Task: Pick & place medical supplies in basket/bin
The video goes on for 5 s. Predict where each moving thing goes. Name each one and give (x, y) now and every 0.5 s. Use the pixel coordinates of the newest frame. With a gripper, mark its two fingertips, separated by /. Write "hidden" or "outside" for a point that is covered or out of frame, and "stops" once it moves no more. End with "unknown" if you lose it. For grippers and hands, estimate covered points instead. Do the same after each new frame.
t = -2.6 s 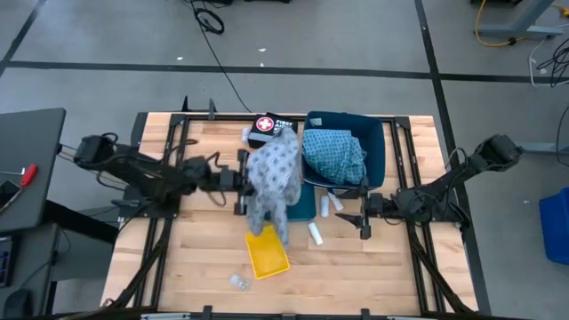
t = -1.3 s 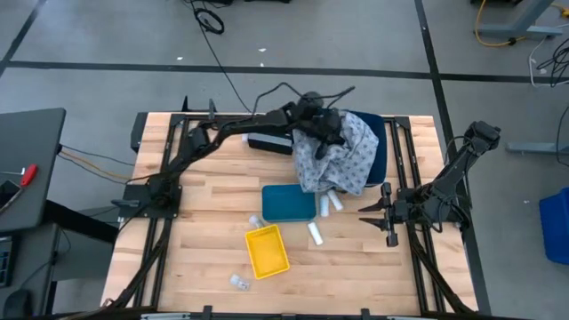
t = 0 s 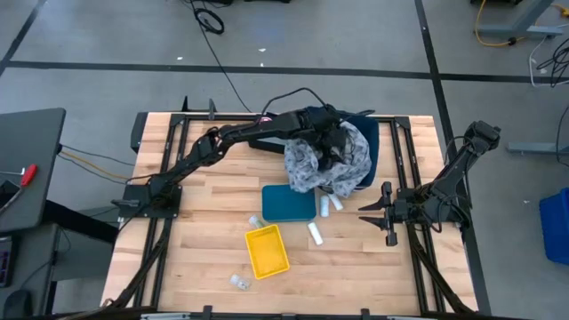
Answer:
robot's left gripper: (343, 145)/(342, 160) (342, 145)/(340, 161) (342, 139)/(340, 156) (348, 154)/(348, 161) (361, 155)/(361, 156) (382, 141)/(382, 141) (381, 140)/(381, 140) (343, 131)/(343, 131) (295, 153)/(295, 153) (261, 167)/(261, 167) (253, 155)/(254, 157)
robot's right gripper: (359, 217)/(359, 210) (359, 218)/(359, 210) (359, 217)/(359, 209) (359, 216)/(359, 208) (359, 216)/(359, 209) (359, 216)/(358, 209) (358, 217)/(358, 209) (358, 217)/(358, 209) (357, 213)/(357, 206) (349, 203)/(350, 196) (338, 205)/(339, 199)

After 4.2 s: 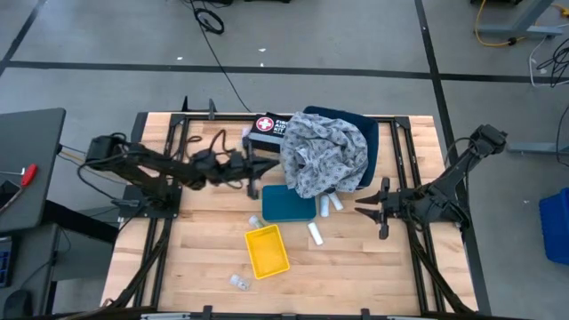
white pill bottle: (246, 134) (246, 134) (246, 134) hidden hidden hidden hidden (250, 132) (248, 128) (257, 119) (270, 143)
robot's left gripper: (278, 160)/(278, 160) (257, 163)/(257, 163) (250, 146)/(254, 150) (238, 129)/(248, 135) (234, 131)/(245, 135) (241, 128)/(251, 133) (240, 135)/(249, 142) (242, 140)/(247, 144) (234, 135)/(239, 139) (246, 122)/(251, 127) (287, 139)/(288, 148)
robot's right gripper: (355, 207)/(355, 200) (343, 204)/(343, 197) (338, 207)/(338, 201) (338, 212)/(338, 205) stops

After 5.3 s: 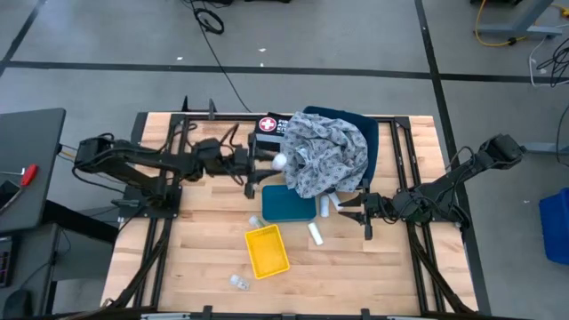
white pill bottle: (279, 162) (266, 188) (267, 198) (276, 206) (282, 215) stops
robot's left gripper: (281, 160)/(281, 170) (264, 191)/(262, 200) (266, 193)/(265, 201) (279, 204)/(277, 212) (281, 210)/(277, 221) (283, 202)/(279, 217) (258, 199)/(256, 210) (253, 205)/(249, 218) (258, 212)/(251, 227) (261, 217)/(254, 232) (257, 213)/(254, 223)

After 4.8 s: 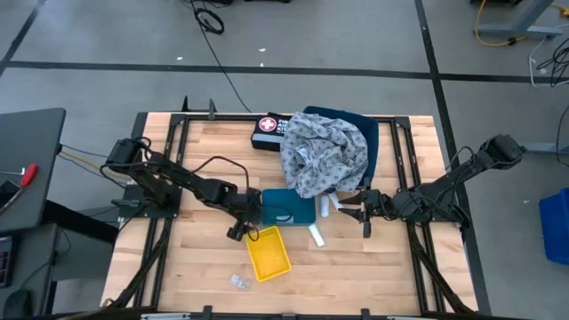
clear bottle with white cap: hidden hidden hidden (260, 208) (277, 202) (283, 201) (281, 201) (281, 199) (282, 195) stops
robot's left gripper: (261, 215)/(255, 229) (252, 213)/(250, 221) (249, 210)/(247, 217) (259, 203)/(258, 212) (281, 197)/(279, 205) (283, 196)/(282, 204) (279, 199)/(278, 207) (279, 198)/(277, 211) (275, 204)/(272, 218) (252, 226)/(245, 241) (246, 240)/(240, 255)

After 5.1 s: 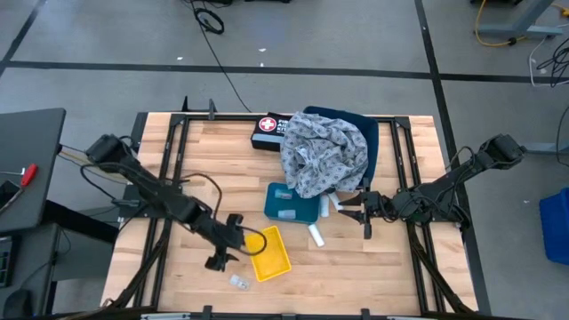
clear bottle with white cap: (239, 282) (239, 282) (239, 282) hidden hidden (254, 287) (280, 292) (296, 289) (296, 248) (292, 206) (288, 207)
robot's left gripper: (245, 246)/(239, 260) (249, 265)/(243, 281) (245, 276)/(242, 292) (243, 276)/(240, 292) (246, 276)/(245, 285) (257, 282)/(257, 293) (284, 295)/(281, 307) (302, 288)/(298, 300) (304, 235)/(301, 245) (296, 201)/(295, 210) (292, 204)/(292, 212)
robot's right gripper: (338, 211)/(338, 204) (339, 216)/(339, 209) (340, 221)/(339, 214) stops

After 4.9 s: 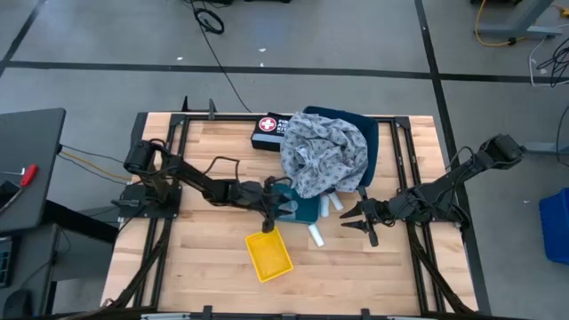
white gauze roll: (335, 200) (335, 200) (335, 200) (335, 200) (335, 200) (336, 199) (334, 203) (330, 218) (325, 234) (308, 242) (291, 251)
white gauze roll: (325, 206) (325, 206) (325, 206) (325, 206) (325, 206) (325, 206) (323, 211) (320, 222) (317, 233) stops
white gauze roll: (316, 235) (316, 235) (316, 235) (316, 235) (316, 235) (316, 235) (315, 238) (312, 245) (309, 252) stops
robot's left gripper: (293, 203)/(293, 211) (293, 201)/(293, 216) (296, 200)/(295, 217) (292, 211)/(287, 231) (289, 216)/(285, 236) (289, 216)/(285, 236) (289, 216)/(285, 236) (288, 216)/(284, 237) (290, 222)/(285, 244) (282, 232)/(279, 255) (251, 214)/(250, 234)
robot's right gripper: (341, 225)/(340, 218) (341, 225)/(340, 218) (343, 224)/(342, 218) (340, 221)/(341, 210) (337, 213)/(341, 199) (334, 208)/(339, 196) (337, 203)/(337, 201) (335, 227)/(335, 226) (331, 240)/(331, 239) (327, 246)/(327, 245) (309, 252)/(308, 251)

